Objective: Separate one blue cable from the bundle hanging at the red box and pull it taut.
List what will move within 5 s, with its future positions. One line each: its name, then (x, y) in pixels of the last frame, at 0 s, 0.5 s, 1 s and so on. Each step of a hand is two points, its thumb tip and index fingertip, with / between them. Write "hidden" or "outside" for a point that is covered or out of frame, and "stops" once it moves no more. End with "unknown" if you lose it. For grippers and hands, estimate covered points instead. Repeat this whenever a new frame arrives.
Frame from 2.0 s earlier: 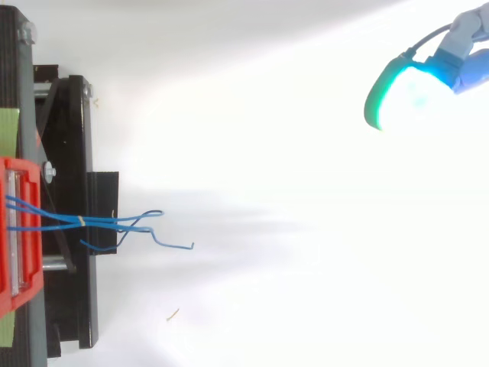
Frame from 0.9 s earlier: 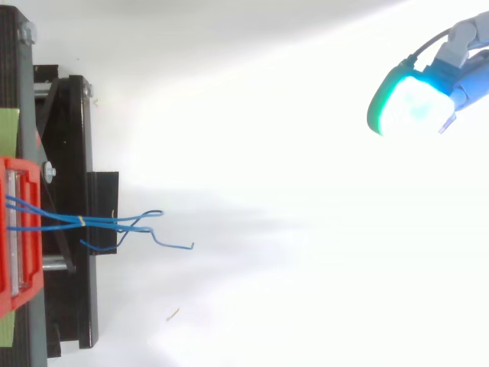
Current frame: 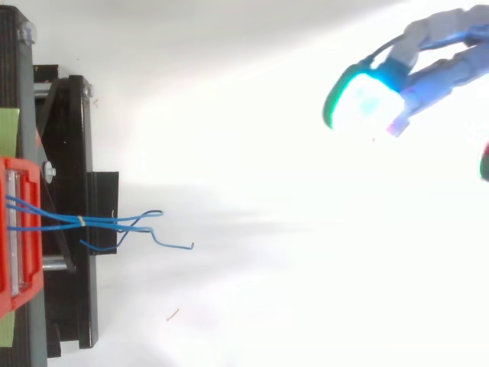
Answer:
blue cable: (96, 220) (96, 220) (96, 220) (96, 220) (95, 221) (90, 228) (90, 229) (95, 222) (94, 222) (94, 225) (97, 217)
robot hand: (480, 165)/(345, 134) (261, 217)/(200, 166) (222, 271)/(154, 198) (203, 243)/(152, 186) (177, 249)/(132, 201) (156, 261)/(112, 219) (156, 256)/(110, 219) (158, 219)/(112, 189) (145, 240)/(94, 209) (144, 260)/(90, 243) (138, 244)/(83, 237)

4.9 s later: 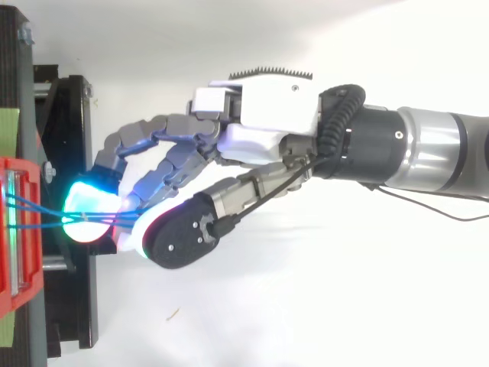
blue cable: (100, 221) (107, 218) (114, 215) (117, 213) (121, 213) (127, 216) (133, 215) (136, 209) (135, 211) (133, 218) (135, 220)
blue cable: (96, 218) (101, 213) (105, 209) (109, 208) (114, 210) (118, 215) (121, 216) (121, 213) (121, 214) (120, 220) (121, 221)
blue cable: (81, 222) (84, 220) (88, 219) (90, 218) (93, 221) (96, 227) (97, 228) (97, 224) (97, 225) (96, 232) (97, 235)
small tan rubber band: (85, 217) (94, 214) (103, 211) (112, 210) (122, 212) (132, 218) (136, 219) (132, 212) (133, 213) (136, 221) (140, 224)
robot hand: (140, 245)/(81, 238) (133, 241)/(90, 236) (129, 236)/(100, 234) (138, 233)/(111, 231) (141, 232)/(121, 232) (158, 260)/(131, 240) (163, 265)/(134, 242) (152, 241)/(128, 237) (145, 225)/(129, 237) (158, 262)/(130, 242) (160, 267)/(134, 245)

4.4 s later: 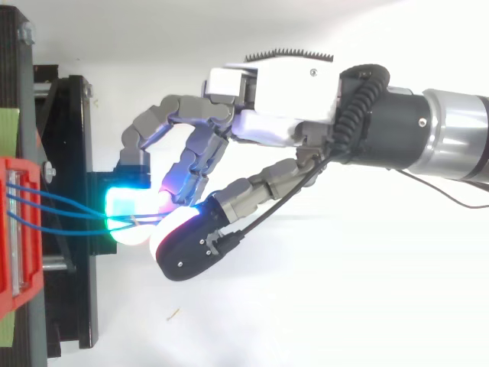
blue cable: (133, 217) (135, 220) (137, 222) (139, 225) (138, 225) (138, 226) (138, 227) (138, 227) (138, 228) stops
blue cable: (96, 231) (97, 234) (97, 238) (97, 242) (97, 242) (96, 243) (96, 248) (91, 254) (87, 256) stops
small tan rubber band: (135, 220) (139, 224) (143, 227) (147, 230) (148, 231) (148, 231) (150, 231) (150, 229) hidden hidden hidden
robot hand: (157, 261)/(129, 241) (159, 266)/(133, 244) (161, 271)/(137, 248) (163, 276)/(141, 252) (158, 264)/(141, 252) (155, 261)/(141, 253) (162, 276)/(143, 254) (162, 272)/(145, 255) (158, 266)/(147, 255) stops

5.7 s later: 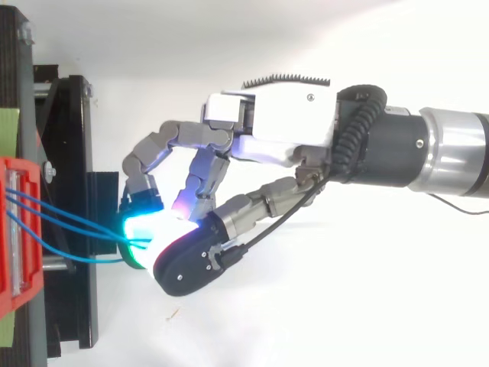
blue cable: (138, 240) (138, 245) (141, 241) (141, 239) (141, 239) (139, 243) (140, 249) (140, 246) (145, 239) (147, 237) (148, 237)
robot hand: (154, 274)/(151, 265) (160, 288)/(151, 268) (162, 289)/(155, 264) (165, 289)/(154, 263) (167, 293)/(157, 264) (157, 282)/(142, 264) (164, 294)/(140, 268) (157, 282)/(149, 265) (172, 283)/(158, 258) (183, 282)/(162, 255) (190, 280)/(164, 255)

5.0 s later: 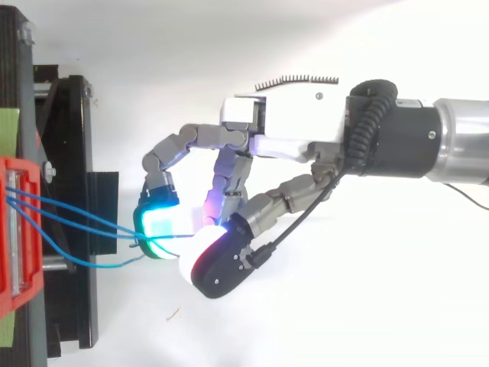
blue cable: (148, 237) (151, 222) (151, 232) (151, 232) (154, 227) (156, 225) (157, 232) (158, 239) stops
blue cable: (121, 229) (123, 215) (118, 222) (116, 222) (106, 218) (98, 215) (96, 218) stops
blue cable: (84, 255) (86, 243) (84, 247) (84, 247) (83, 249) (82, 250) stops
robot hand: (190, 280)/(164, 255) (175, 241)/(175, 244) (189, 266)/(180, 248) (189, 255)/(184, 244) (193, 245)/(191, 235) (195, 238)/(196, 229) (195, 248)/(196, 237) (194, 258)/(195, 244) stops

